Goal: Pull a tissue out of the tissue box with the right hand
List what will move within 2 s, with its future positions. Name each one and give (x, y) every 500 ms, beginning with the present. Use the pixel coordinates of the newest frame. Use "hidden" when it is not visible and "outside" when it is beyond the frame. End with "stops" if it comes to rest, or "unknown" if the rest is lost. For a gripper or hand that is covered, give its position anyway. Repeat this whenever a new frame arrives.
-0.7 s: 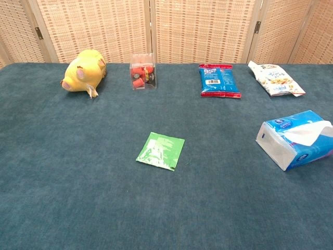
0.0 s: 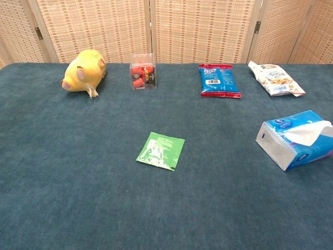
white tissue: (308, 133) (308, 133) (313, 127) (312, 127) (302, 141)

